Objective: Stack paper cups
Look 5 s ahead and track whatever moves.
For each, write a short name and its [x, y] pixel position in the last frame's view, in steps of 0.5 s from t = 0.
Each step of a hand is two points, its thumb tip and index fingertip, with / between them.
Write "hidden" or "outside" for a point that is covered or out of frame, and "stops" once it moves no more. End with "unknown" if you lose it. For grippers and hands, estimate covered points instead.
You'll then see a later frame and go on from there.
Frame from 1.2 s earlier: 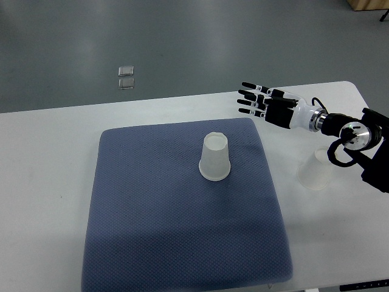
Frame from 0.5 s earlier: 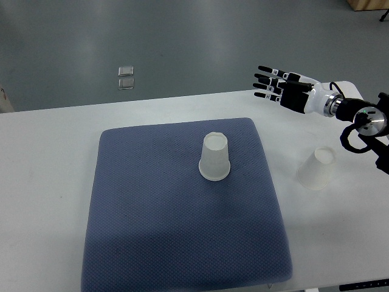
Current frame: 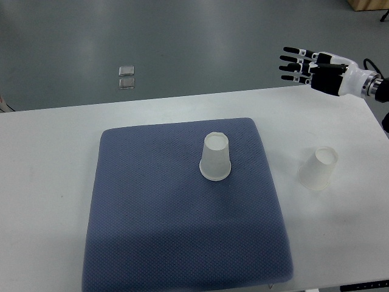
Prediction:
white paper cup: [317, 169] [317, 169] [317, 169] [317, 168] [316, 167] [315, 166] [314, 166] [312, 167] [310, 168] [308, 167] [305, 166]
black and white robot hand: [317, 58]/[284, 49] [329, 82]/[326, 53] [334, 127]/[314, 95] [336, 159]/[305, 125] [332, 169]/[301, 137] [328, 178]/[298, 147] [327, 174]/[300, 149] [324, 175]/[298, 151] [322, 177]/[295, 153] [318, 175]/[290, 151] [313, 174]/[286, 152]

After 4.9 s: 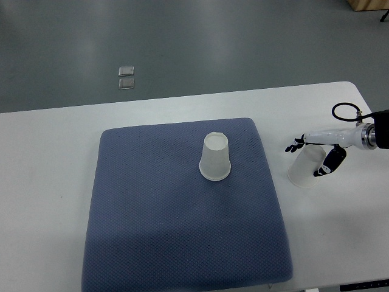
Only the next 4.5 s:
white paper cup: [306, 166] [302, 167] [295, 149] [287, 131] [277, 117] [253, 121] [230, 125] [219, 132] [218, 141] [217, 150]
black and white robot hand: [314, 175]/[286, 150] [306, 174]/[286, 158] [299, 155]/[279, 140] [291, 137]/[272, 123] [280, 122]/[262, 110] [257, 126]/[239, 115] [234, 130]/[215, 120] [225, 124]/[207, 108] [228, 111]/[210, 83] [230, 97]/[212, 59]

